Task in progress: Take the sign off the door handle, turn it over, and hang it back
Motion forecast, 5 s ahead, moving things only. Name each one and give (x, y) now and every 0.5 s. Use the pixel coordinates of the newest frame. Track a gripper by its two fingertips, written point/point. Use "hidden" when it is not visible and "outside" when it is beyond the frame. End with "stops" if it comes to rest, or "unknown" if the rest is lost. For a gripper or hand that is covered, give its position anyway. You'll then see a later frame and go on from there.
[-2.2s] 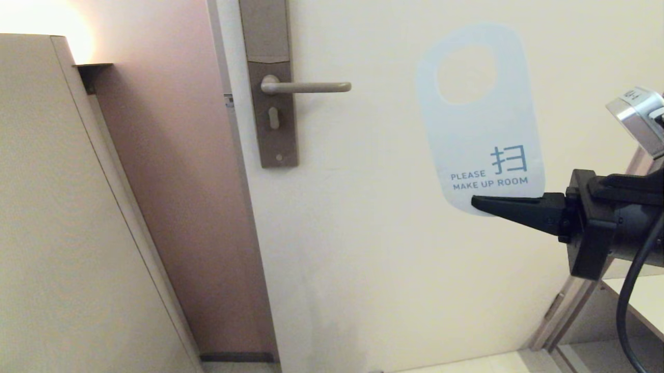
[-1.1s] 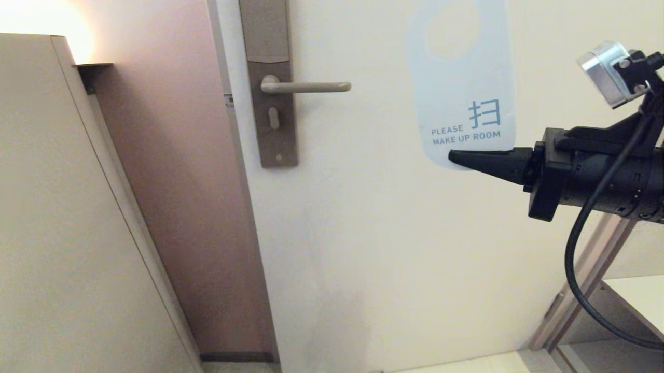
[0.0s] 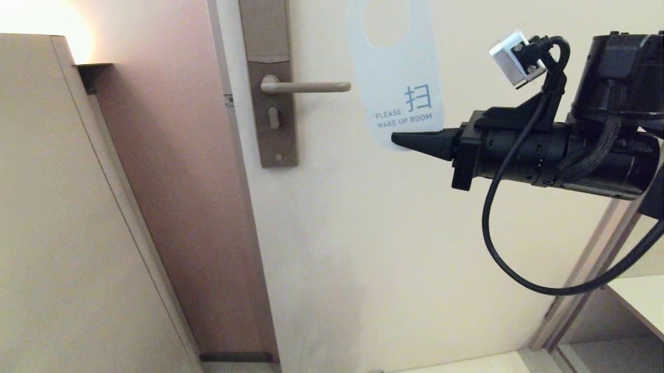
blue and white door hanger sign: (395, 58) (382, 55) (372, 56) (365, 55) (377, 67) (381, 79) (384, 87) (378, 92) (366, 98) (354, 106) (344, 111)
robot's right gripper: (394, 133)/(394, 132) (382, 125)/(383, 125) (375, 125)/(376, 124) (368, 119)/(368, 119) (380, 122)/(381, 122) (383, 128)/(384, 128) (386, 135)/(387, 135) (380, 138)/(381, 138) (369, 144)/(370, 143) (357, 151)/(358, 151) (351, 155)/(352, 154)

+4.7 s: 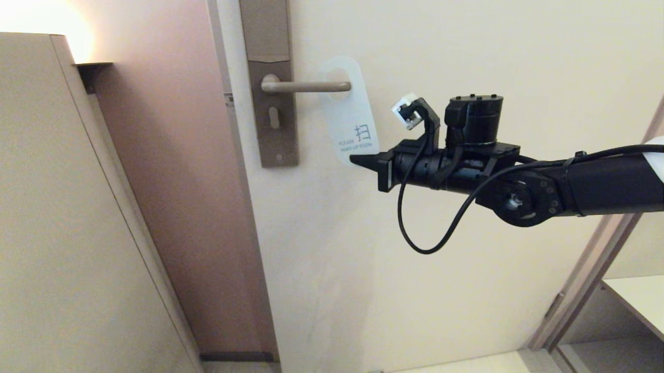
blue and white door hanger sign: (348, 111) (342, 111) (330, 115) (318, 119) (321, 125) stops
robot's right gripper: (352, 154)/(353, 154) (346, 157)/(347, 156) (335, 161)/(336, 160) (326, 163)/(327, 163) (319, 165)/(332, 157) (311, 160)/(337, 144) (312, 147)/(344, 128) (316, 133)/(351, 113) (324, 135)/(360, 113) (354, 155)/(387, 133) (366, 159)/(389, 143)

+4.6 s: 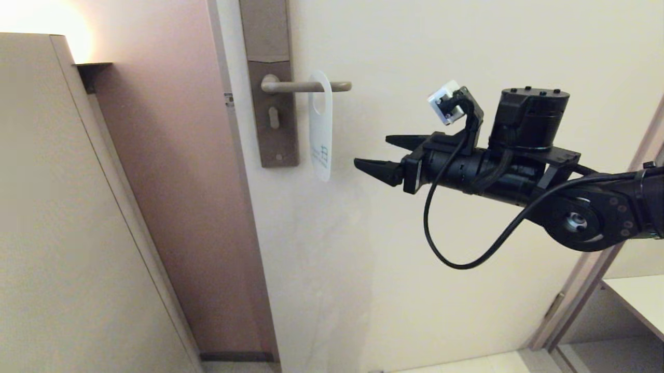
blue and white door hanger sign: (322, 125) (322, 125) (322, 125) (321, 126) (316, 126) (301, 125) (290, 125) (282, 125) (280, 125) (278, 125) hidden
robot's right gripper: (356, 158)/(389, 135) (369, 161)/(388, 148) (373, 156)/(374, 156) (350, 150)/(351, 150) (319, 133)/(320, 133) (300, 136)/(301, 135) (289, 129)/(290, 128) (290, 133)/(291, 133) (301, 130)/(302, 129) (288, 126)/(289, 126) (255, 129)/(256, 128)

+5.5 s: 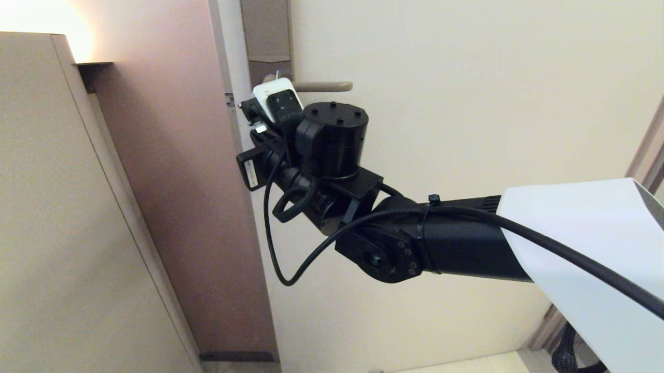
robot's right gripper: (253, 129)/(254, 129) (271, 138)/(272, 138) (294, 120)/(295, 120) (286, 127)/(287, 127) (278, 135)/(279, 134) (263, 136)/(264, 136) (259, 136)/(260, 136) (257, 127)/(258, 127) (259, 122)/(261, 122) (282, 127)/(283, 127) (329, 140)/(331, 139)

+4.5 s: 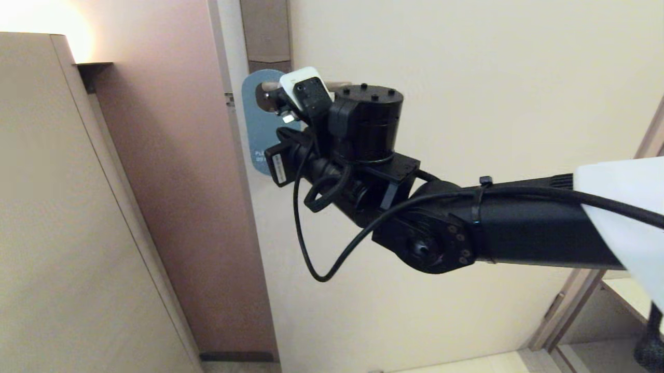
robot's right gripper: (280, 127)/(281, 126) (324, 139)/(326, 139) (416, 142)/(417, 142) (512, 152)/(514, 152) (592, 177)/(593, 177) (636, 224)/(637, 224) (647, 292)/(649, 292) (657, 332)/(659, 332) outside outside outside

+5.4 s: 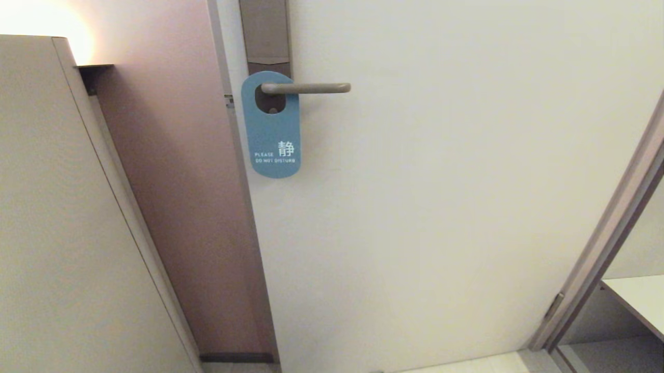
robot's left gripper: outside outside outside outside outside outside outside outside/(0, 313) (85, 190)/(86, 190) (155, 162)/(156, 162) (191, 155)/(191, 155)

